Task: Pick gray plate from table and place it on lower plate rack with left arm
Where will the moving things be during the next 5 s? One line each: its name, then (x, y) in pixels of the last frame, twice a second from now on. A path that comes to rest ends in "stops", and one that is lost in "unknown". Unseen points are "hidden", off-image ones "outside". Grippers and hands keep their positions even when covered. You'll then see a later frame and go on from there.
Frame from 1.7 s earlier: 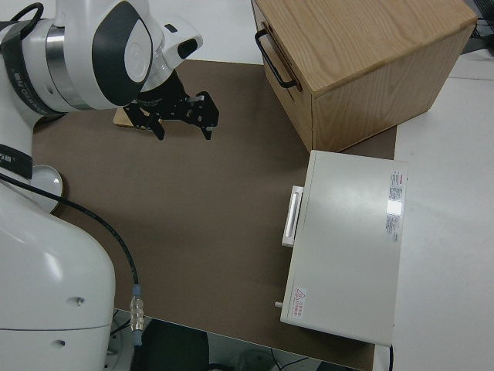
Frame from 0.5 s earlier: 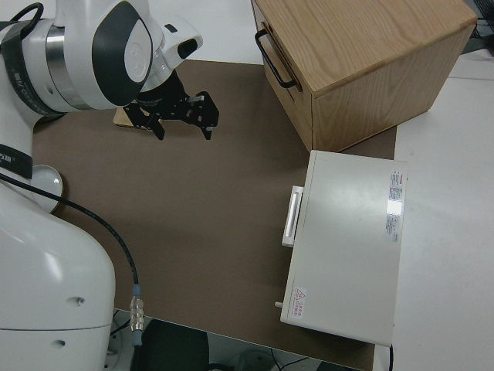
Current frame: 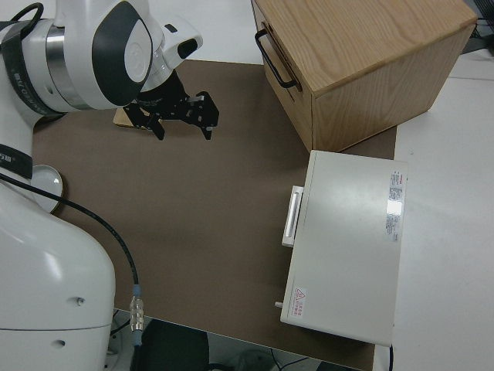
gray plate: (35, 192) (35, 192) (35, 192) (35, 192) (34, 192) (33, 192) (31, 188) (30, 182) (29, 176) hidden hidden

